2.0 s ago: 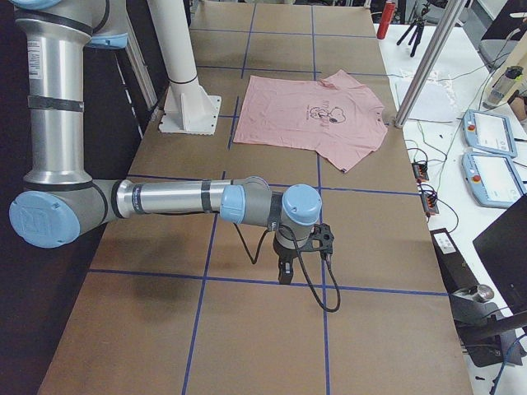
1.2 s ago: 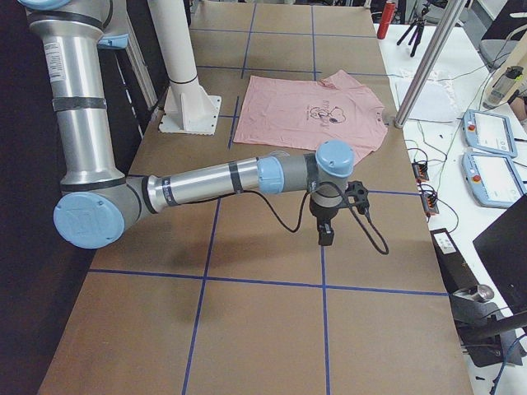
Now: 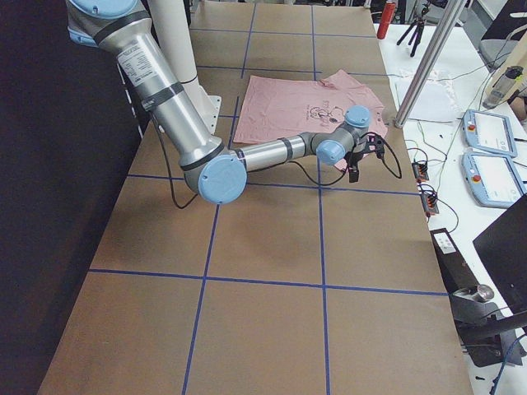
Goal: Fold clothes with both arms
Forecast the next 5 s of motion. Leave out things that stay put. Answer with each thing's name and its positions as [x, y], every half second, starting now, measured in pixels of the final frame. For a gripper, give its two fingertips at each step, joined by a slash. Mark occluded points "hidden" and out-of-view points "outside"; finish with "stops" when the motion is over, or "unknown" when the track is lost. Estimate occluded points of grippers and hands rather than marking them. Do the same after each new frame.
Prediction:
robot's left gripper: [334, 2]/[328, 8] [334, 2]/[329, 8] [334, 2]/[329, 8] [334, 1]/[329, 8] [334, 1]/[329, 8] [335, 1]/[329, 8] [335, 1]/[330, 8] [335, 1]/[330, 8] [335, 1]/[330, 8] [336, 1]/[330, 8] [337, 15]/[334, 21]
robot's right gripper: [348, 164]/[352, 183] [342, 160]/[344, 176] [341, 163]/[344, 178] [339, 164]/[342, 177] [340, 166]/[342, 176] [343, 167]/[343, 167] [346, 147]/[346, 148] [341, 128]/[341, 128] [344, 122]/[344, 122] [345, 118]/[347, 123] [343, 106]/[344, 120]

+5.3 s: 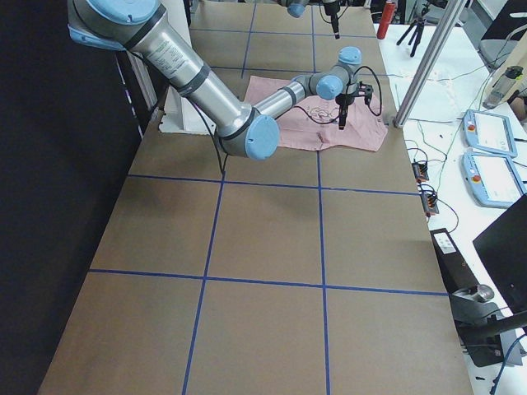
robot's left gripper: [337, 33]/[337, 40] [339, 57]/[340, 66] [339, 68]/[340, 77] [339, 71]/[340, 78] [341, 76]/[341, 76] [346, 79]/[346, 79] [345, 93]/[345, 93] [341, 93]/[344, 98] [323, 77]/[325, 84] [306, 55]/[305, 63] [303, 51]/[301, 59]
robot's right gripper: [342, 114]/[341, 128] [339, 131]/[339, 146] [338, 132]/[339, 148] [338, 131]/[339, 147] [338, 131]/[339, 147] [338, 132]/[338, 148] [337, 133]/[338, 149] [335, 132]/[336, 148] [306, 126]/[304, 142] [259, 123]/[253, 137] [240, 129]/[234, 143]

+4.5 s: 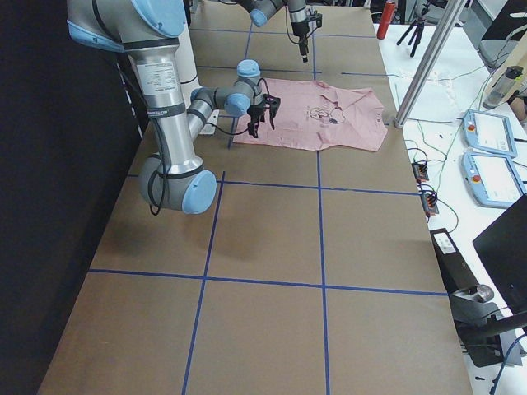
robot's left gripper: [307, 56]/[305, 64] [303, 51]/[301, 59] [303, 51]/[301, 59] [303, 51]/[301, 59] [303, 51]/[301, 59] [303, 51]/[301, 59] [303, 52]/[301, 60] [288, 57]/[291, 65] [260, 70]/[265, 78] [253, 74]/[258, 83] [252, 76]/[257, 84]
robot's right gripper: [262, 123]/[256, 138] [240, 129]/[234, 142] [240, 131]/[234, 145] [240, 134]/[234, 146] [239, 137]/[235, 146] [238, 138]/[236, 143] [239, 135]/[239, 135] [244, 131]/[244, 131] stops

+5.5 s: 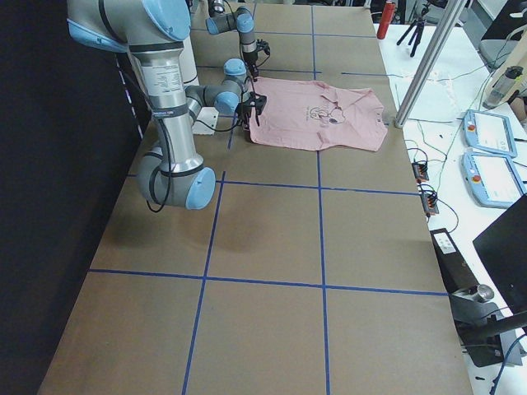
pink T-shirt: [315, 114] [310, 114] [306, 114] [300, 115] [292, 116] [296, 118] [307, 121] [311, 120] [314, 120] stops
robot's left gripper: [254, 80]/[255, 83] [254, 81]/[254, 81] [248, 77]/[248, 77] [234, 78]/[234, 78] [227, 67]/[228, 68] [251, 65]/[251, 65] [290, 64]/[290, 65] [321, 73]/[321, 73] [334, 78]/[334, 78] [338, 80]/[338, 81] [338, 81]/[339, 81]
robot's right gripper: [247, 129]/[247, 129] [247, 129]/[247, 129] [242, 132]/[242, 133] [224, 131]/[224, 131] [213, 124]/[213, 124] [253, 118]/[253, 119] [301, 125]/[301, 126] [335, 132]/[335, 132] [350, 141]/[350, 141] stops

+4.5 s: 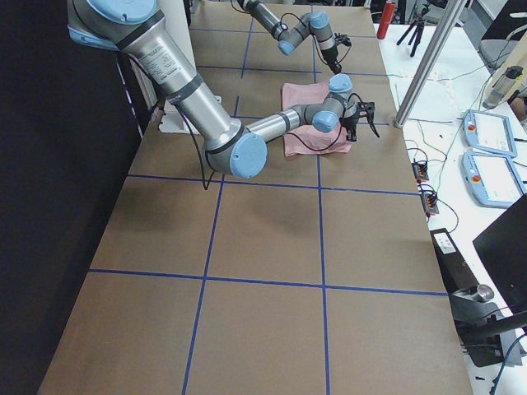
pink T-shirt: [318, 119] [318, 119] [319, 119] [319, 119] [319, 119] [319, 119] [317, 121] [309, 126] [295, 133] [278, 140] [262, 148]
robot's left gripper: [337, 80]/[338, 80] [339, 81]/[339, 81] [335, 75]/[341, 81] [331, 69]/[338, 74] [329, 67]/[335, 72] [329, 66]/[335, 71] [329, 66]/[335, 71] [328, 66]/[334, 71] [325, 65]/[332, 70] [321, 68]/[327, 72] [289, 83]/[296, 88]
robot's right gripper: [354, 140]/[354, 141] [352, 139]/[352, 140] [346, 132]/[345, 144] [317, 141]/[315, 158] [301, 142]/[299, 159] [296, 143]/[295, 158] [294, 151]/[294, 153] [283, 152]/[283, 153] [236, 160]/[236, 160] [207, 153]/[207, 157] [230, 126]/[227, 144]

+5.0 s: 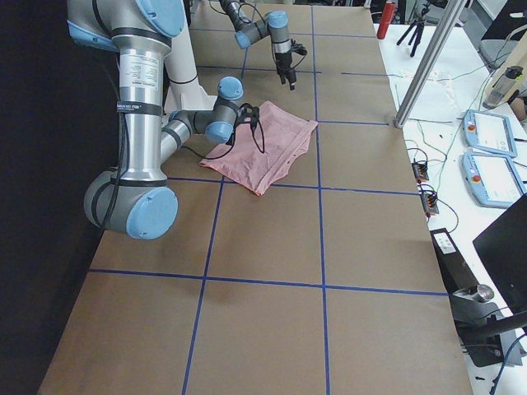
pink T-shirt: [260, 148] [260, 148] [260, 148] [260, 148] [264, 145] [272, 140] [280, 135] [294, 129] [302, 126] stops
robot's left gripper: [285, 85]/[293, 91] [260, 100]/[268, 107] [259, 101]/[267, 108] [260, 102]/[267, 108] [264, 106]/[264, 106] [274, 101]/[274, 101] [301, 98]/[301, 98] [334, 99]/[334, 99] [344, 103]/[344, 103] [347, 97]/[351, 100] [330, 80]/[337, 86]
robot's right gripper: [233, 125]/[230, 143] [250, 119]/[246, 138] [251, 118]/[247, 138] [251, 119]/[247, 138] [252, 119]/[248, 139] [253, 119]/[249, 138] [253, 119]/[249, 139] [255, 117]/[251, 136] stops

